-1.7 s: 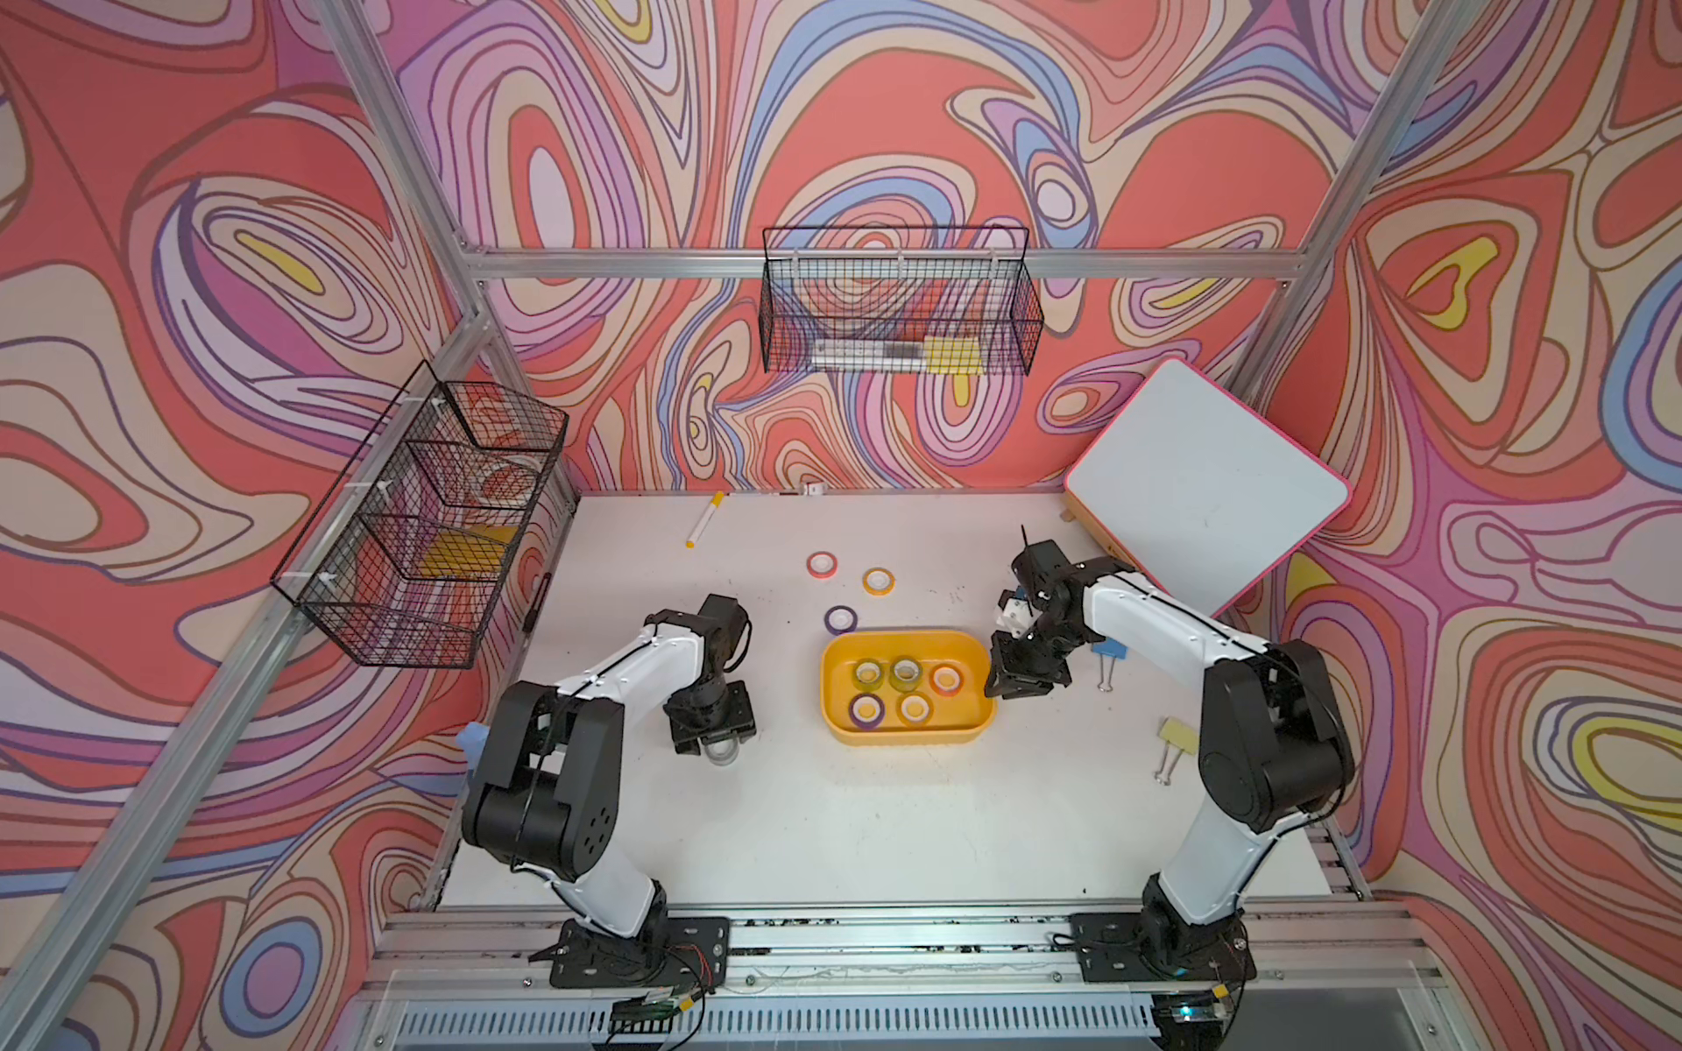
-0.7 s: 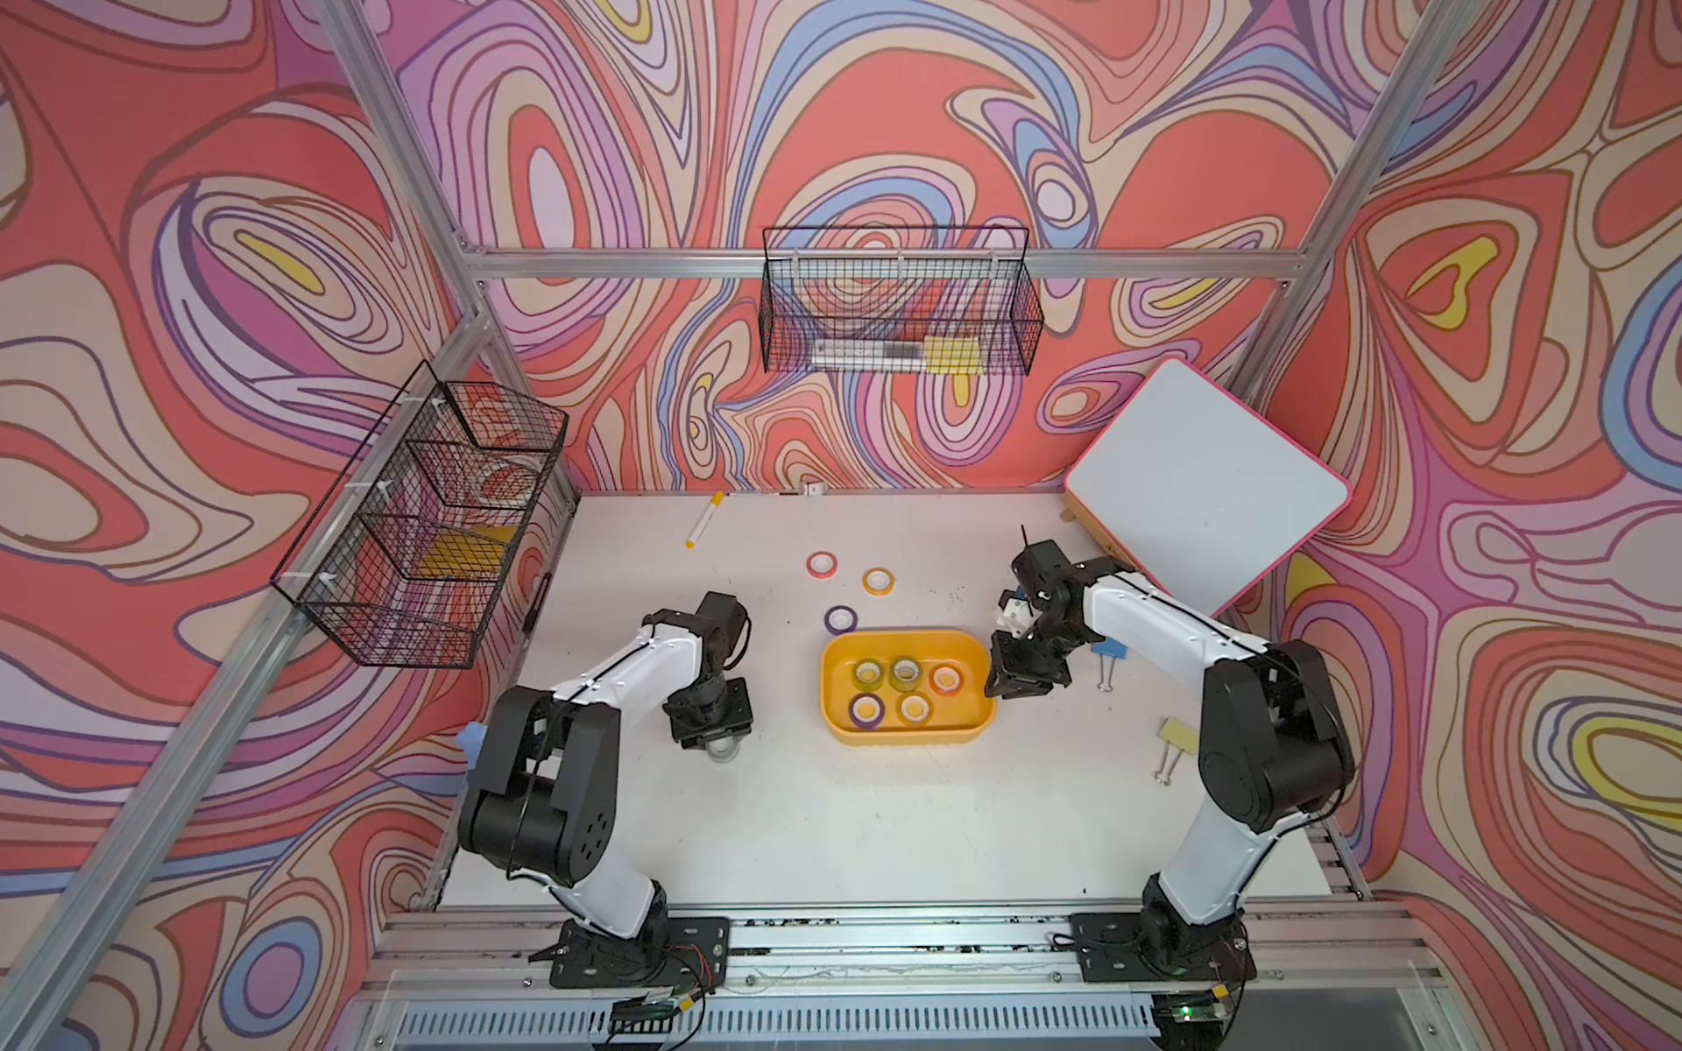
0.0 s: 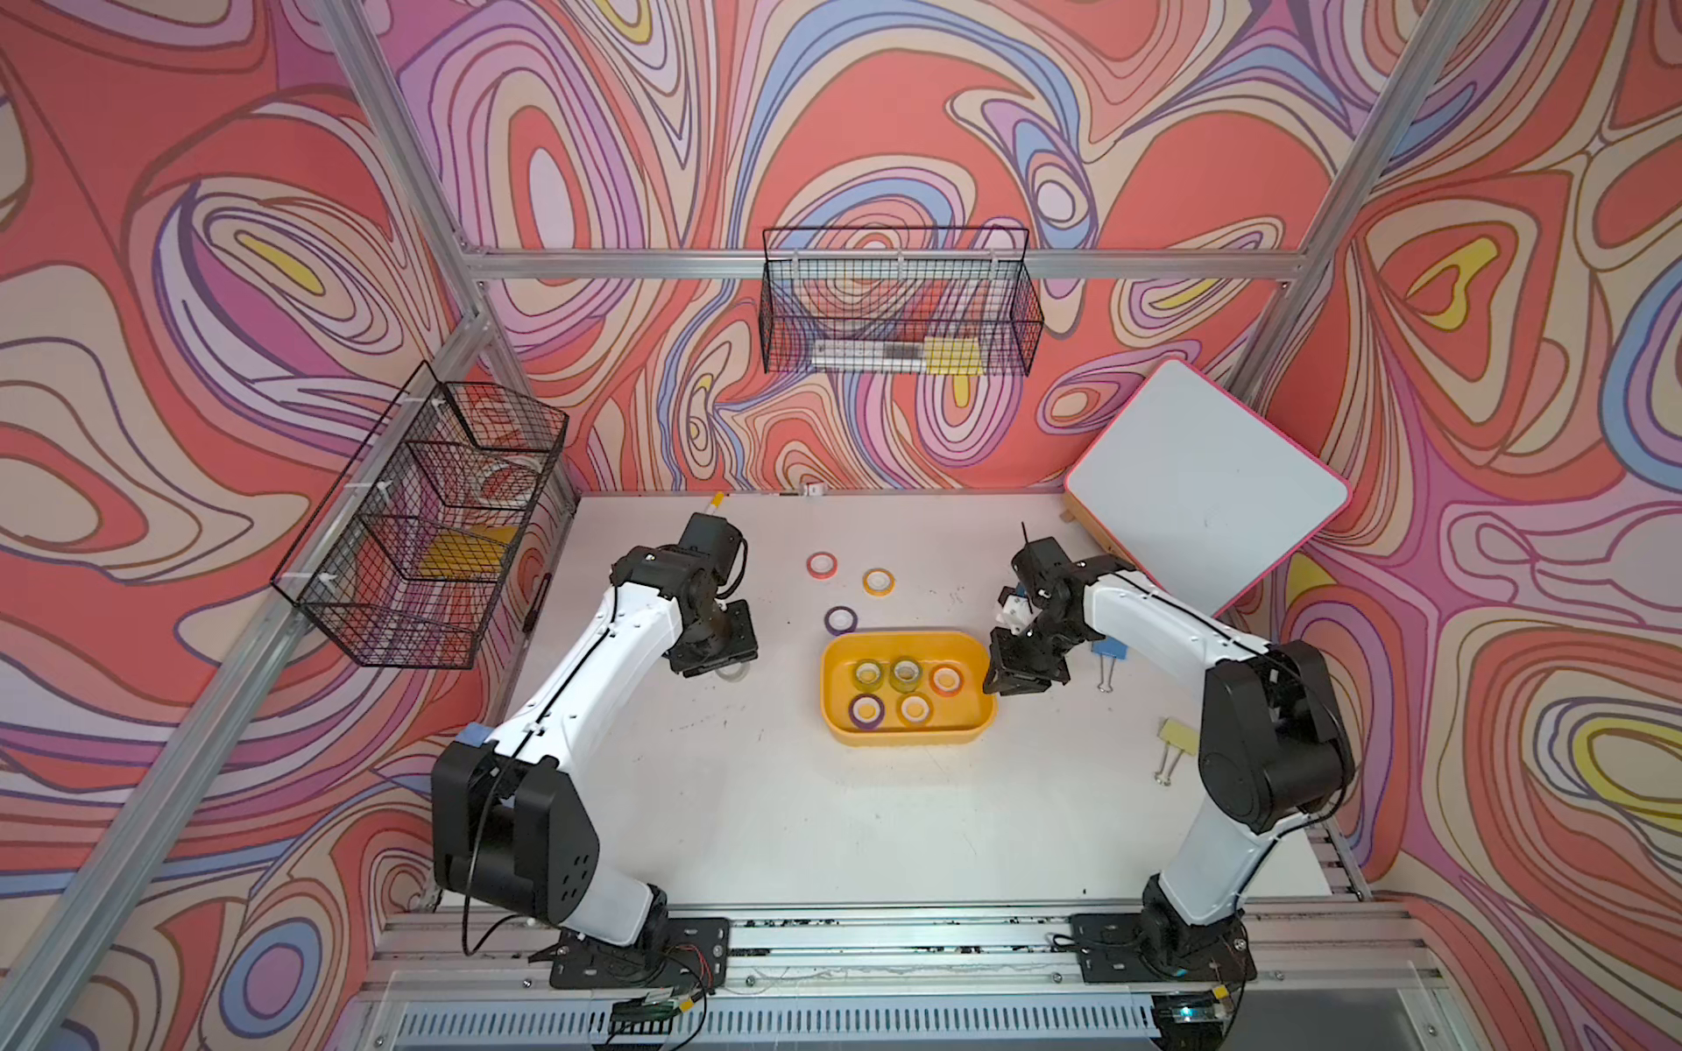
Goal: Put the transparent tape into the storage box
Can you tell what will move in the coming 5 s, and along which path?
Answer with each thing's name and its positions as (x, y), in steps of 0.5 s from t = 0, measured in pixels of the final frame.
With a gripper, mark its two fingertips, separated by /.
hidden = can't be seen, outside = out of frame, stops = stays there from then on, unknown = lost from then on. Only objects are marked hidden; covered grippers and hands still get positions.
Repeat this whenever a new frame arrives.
transparent tape roll: (731, 667) (791, 649) (843, 646) (865, 663) (866, 671) (869, 670) (870, 670) (856, 668) (838, 664) (815, 661) (784, 659)
yellow storage box: (907, 686) (907, 686) (907, 686) (907, 686) (907, 686) (907, 686) (907, 686) (893, 684) (874, 682) (851, 680) (818, 677)
robot's left gripper: (717, 665)/(749, 655) (788, 639)/(819, 635) (841, 636)/(872, 635) (854, 657)/(884, 659) (854, 667)/(884, 669) (853, 661)/(890, 664) (836, 658)/(881, 661) (788, 681)/(836, 678) (765, 688)/(811, 682) (724, 683)/(769, 672) (715, 692)/(760, 680)
robot's right gripper: (987, 689)/(1000, 692) (988, 687)/(997, 689) (988, 687)/(997, 689) (988, 687)/(997, 688) (988, 687)/(997, 689) (986, 688)/(996, 690) (985, 683)/(994, 685) (988, 685)/(992, 686) (976, 682)/(978, 682) (920, 674)/(922, 675) (873, 675)/(875, 675)

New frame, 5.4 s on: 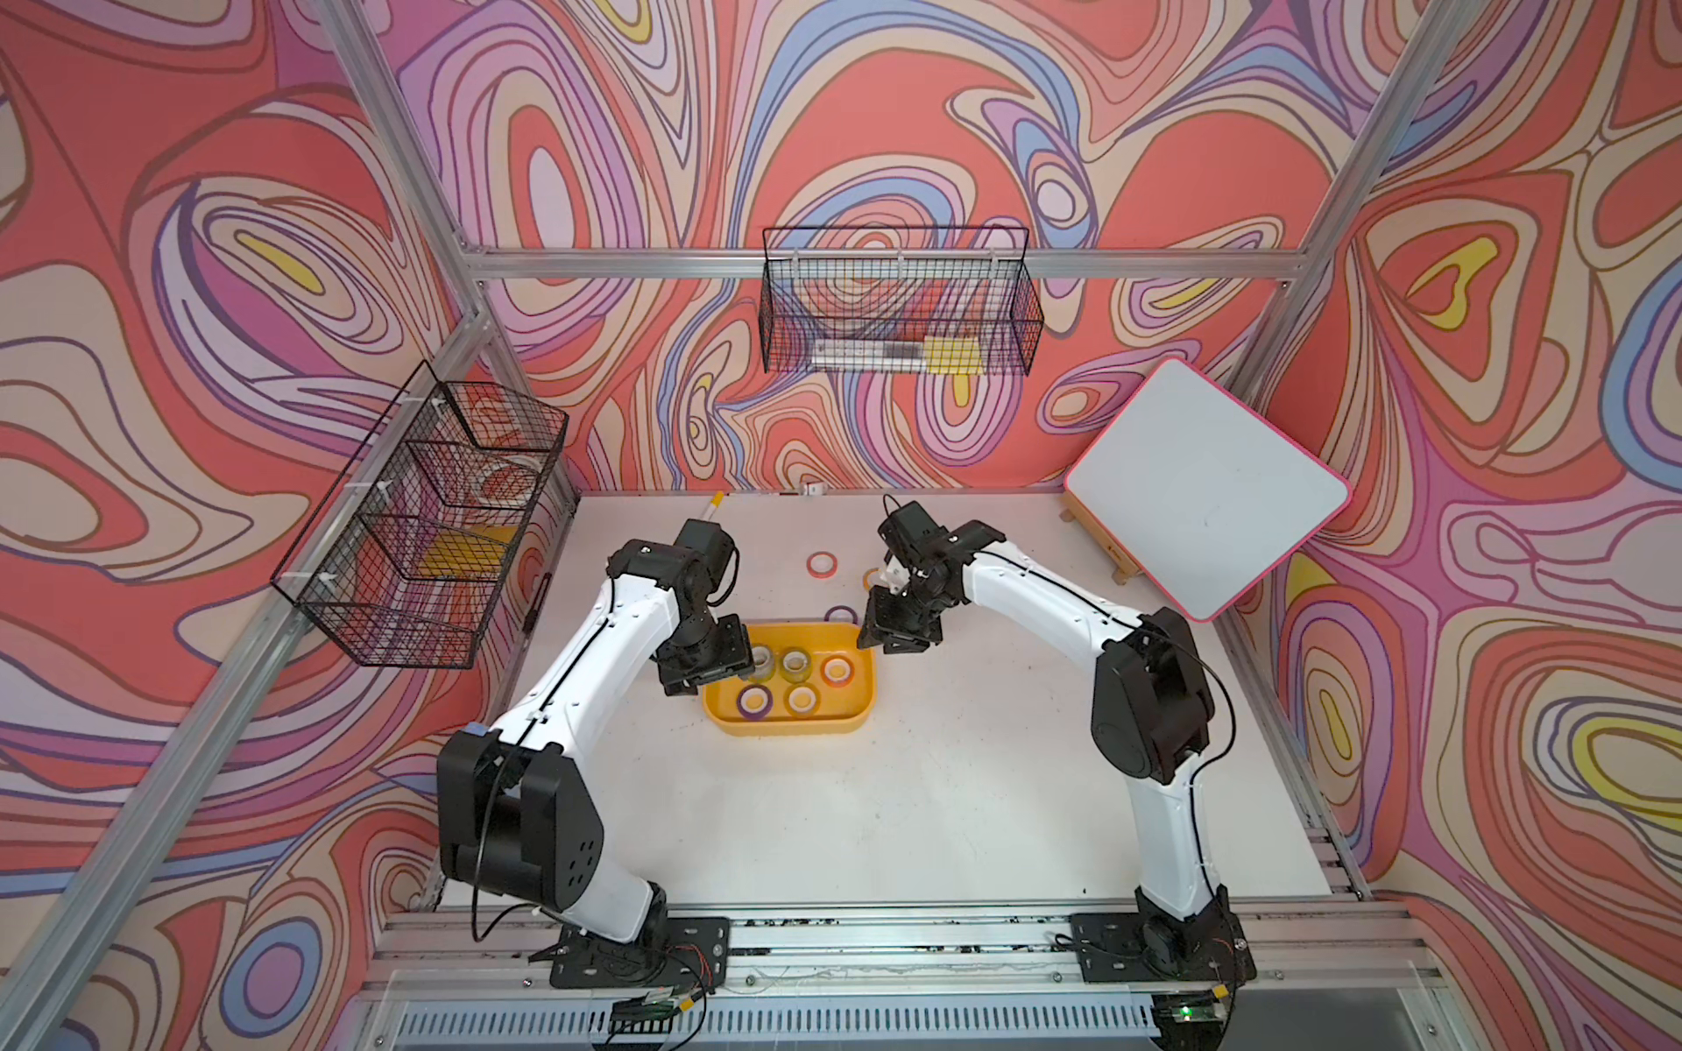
robot's right gripper: (863, 644)/(885, 649) (885, 595)/(903, 601) (894, 577)/(905, 584) (888, 566)/(892, 569) (886, 564)/(886, 564) (884, 568)/(884, 568) (881, 574)/(881, 574) (898, 585)/(898, 585) (909, 583)/(915, 587) (916, 582)/(929, 590) (908, 594)/(921, 602)

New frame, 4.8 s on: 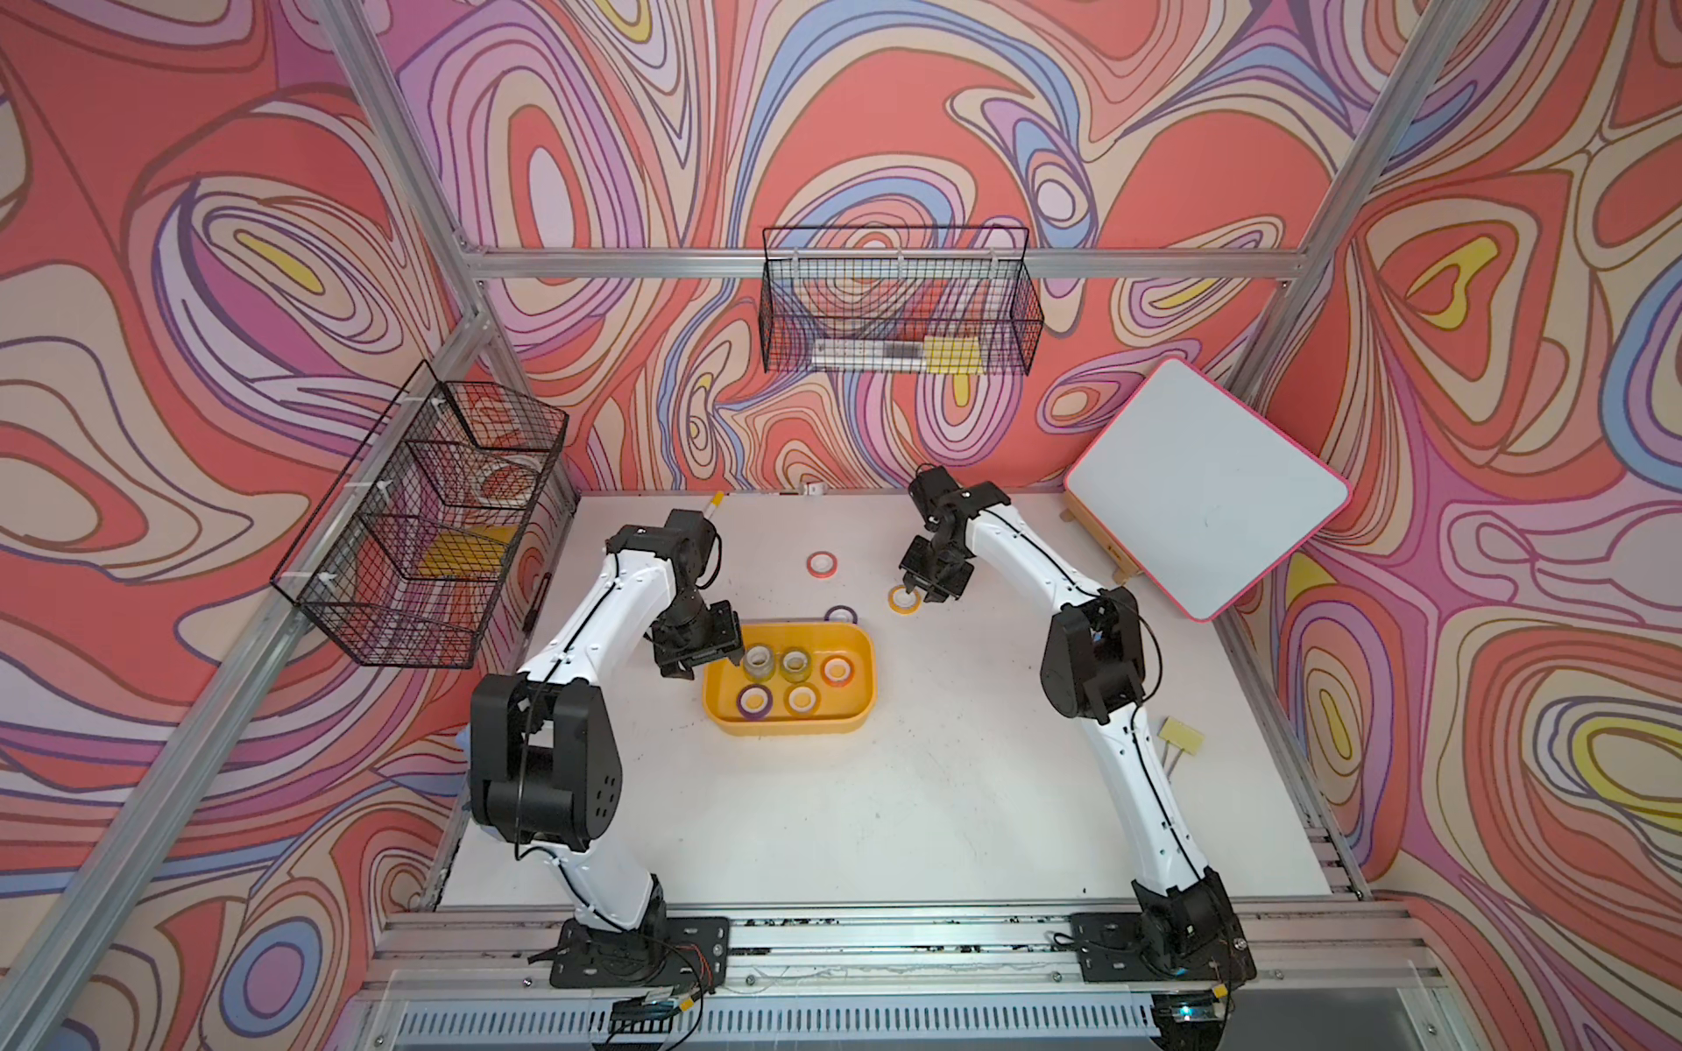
orange tape roll: (904, 599) (904, 599) (904, 599) (909, 602) (924, 619) (928, 623) (930, 623) (931, 625) (939, 623) (895, 640) (861, 639)
robot's left gripper: (696, 676)/(738, 663) (692, 676)/(734, 663) (689, 676)/(731, 663) (685, 674)/(726, 661) (685, 674)/(726, 661) (683, 674)/(725, 660) (682, 673)/(724, 659) (674, 673)/(716, 658) (662, 688)/(705, 672) (661, 699)/(704, 683) (660, 706)/(703, 690)
robot's right gripper: (913, 590)/(926, 598) (909, 597)/(920, 604) (909, 602)/(919, 608) (918, 605)/(926, 609) (936, 622)/(948, 627) (934, 622)/(947, 628) (939, 625)/(947, 628) (945, 631)/(951, 634) (955, 629)/(962, 632) (905, 643)/(912, 644) (871, 643)/(877, 644)

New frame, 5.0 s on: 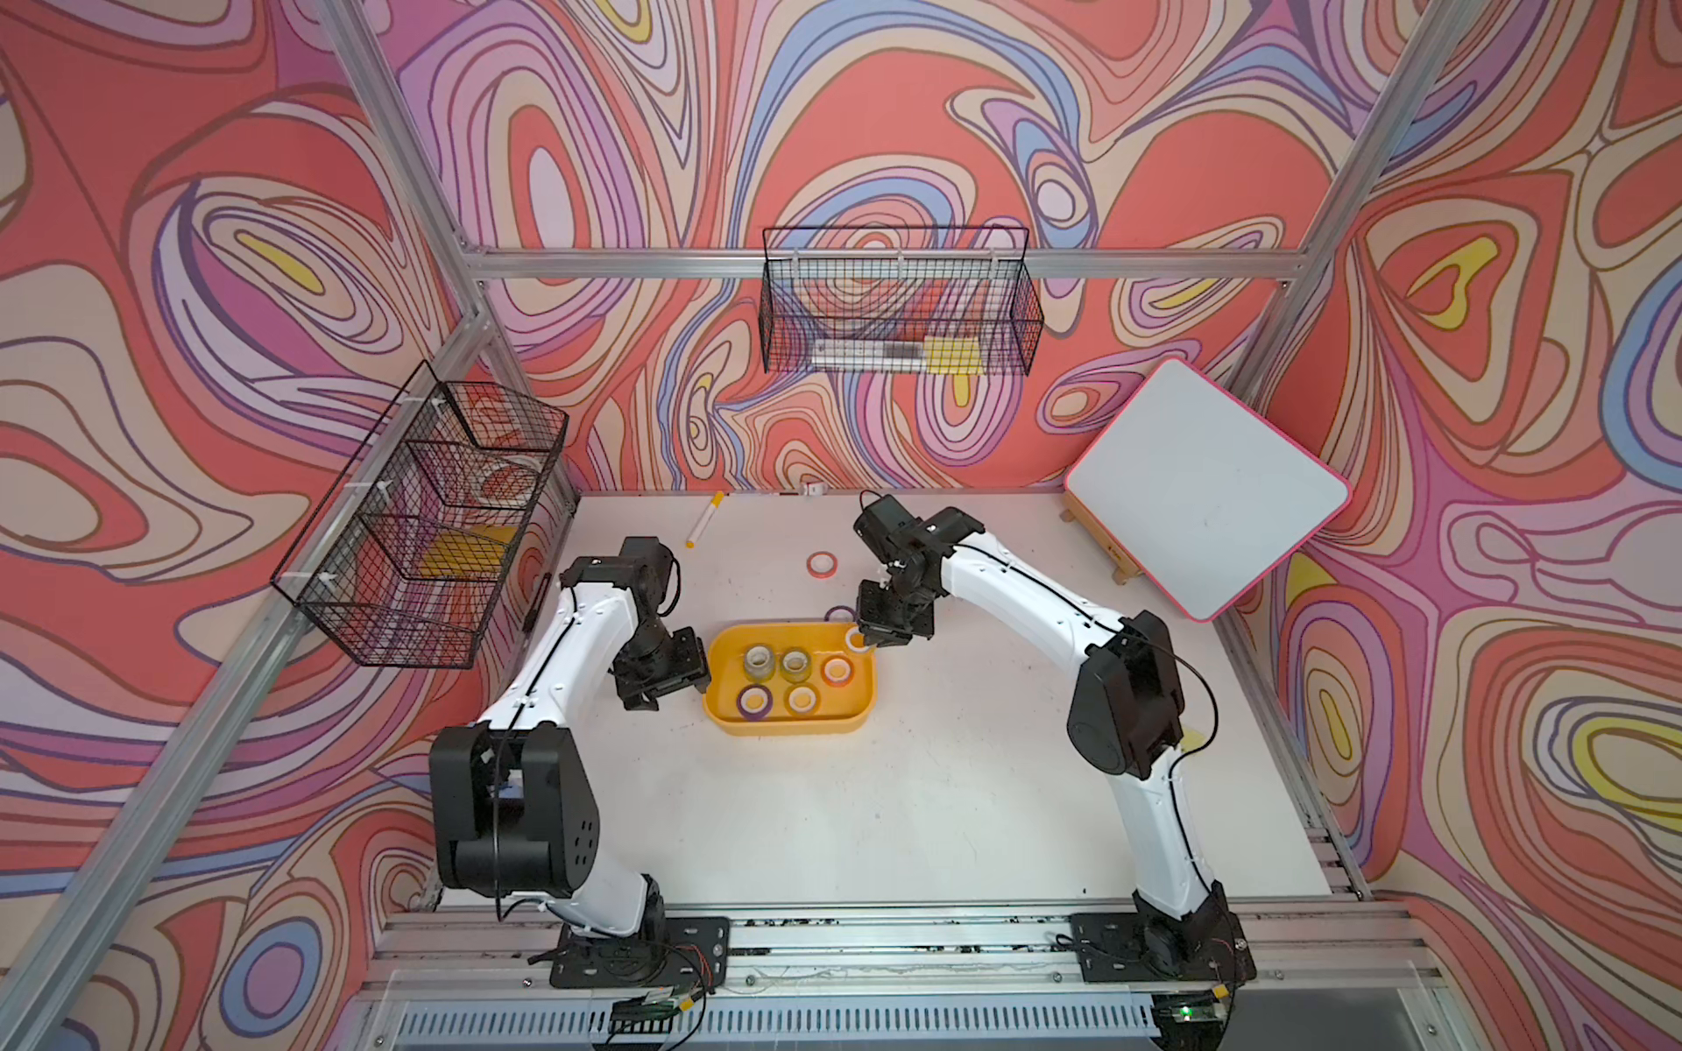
orange tape roll: (859, 638) (836, 641) (836, 646) (838, 665) stops
robot's right gripper: (870, 641)/(876, 642) (846, 644)/(852, 645) (844, 650)/(850, 652) (846, 668)/(851, 671) (844, 661)/(848, 663) (841, 655)/(845, 658) (829, 620)/(848, 628) (835, 572)/(846, 579) (821, 559)/(822, 561) stops

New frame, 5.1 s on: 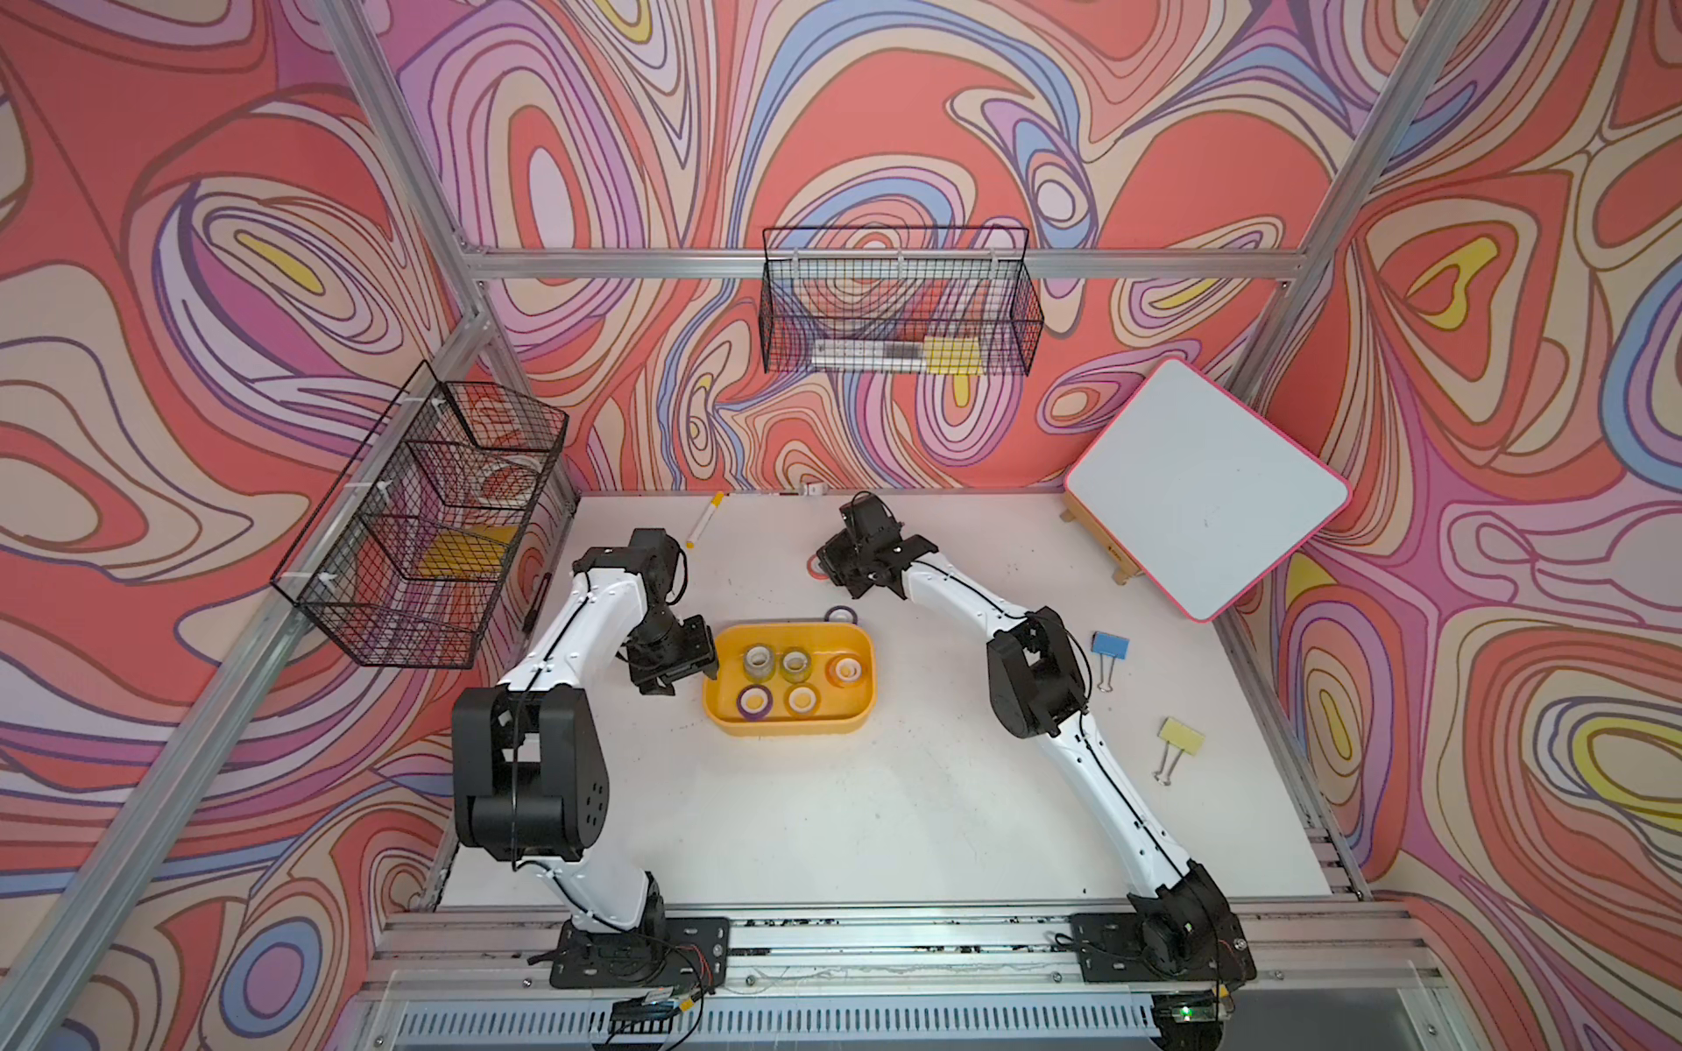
red tape roll: (820, 562) (841, 573) (898, 612) (920, 628) (920, 628) (920, 628) (920, 628) (920, 628) (920, 628) (904, 625) (876, 621)
robot's right gripper: (824, 564)/(824, 564) (843, 569)/(843, 569) (910, 619)/(910, 619) (921, 600)/(933, 608) (925, 614)/(947, 623) (912, 617)/(947, 628) (906, 632)/(947, 644) (902, 626)/(941, 639) (905, 623)/(939, 635) stops

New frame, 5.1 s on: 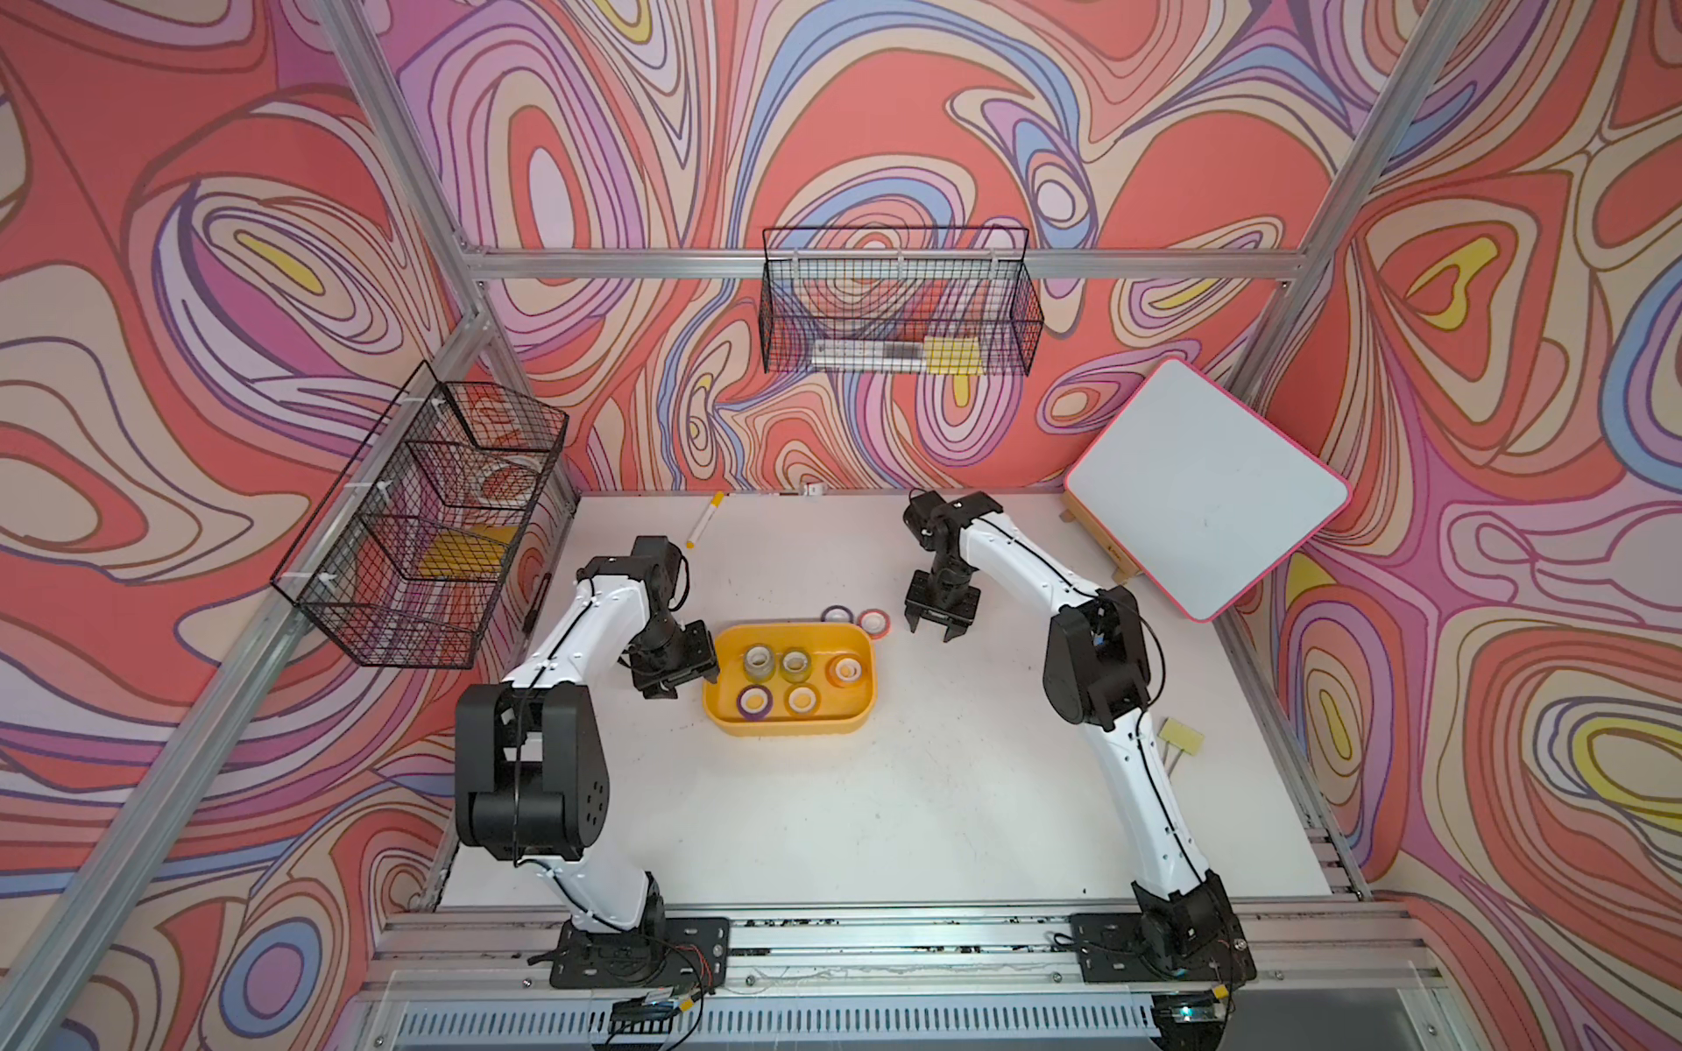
red tape roll: (873, 620) (870, 620) (870, 620) (870, 620) (870, 620) (889, 632) (909, 645) stops
purple tape roll: (836, 617) (773, 607) stops
robot's right gripper: (918, 629)/(945, 638) (906, 615)/(940, 629) (871, 585)/(889, 599) (862, 584)/(875, 595) (863, 605)/(877, 618) (877, 619)/(897, 633) (898, 630)/(930, 645) (898, 634)/(942, 650) (890, 635)/(940, 651) (896, 647)/(936, 659) (904, 650)/(934, 659)

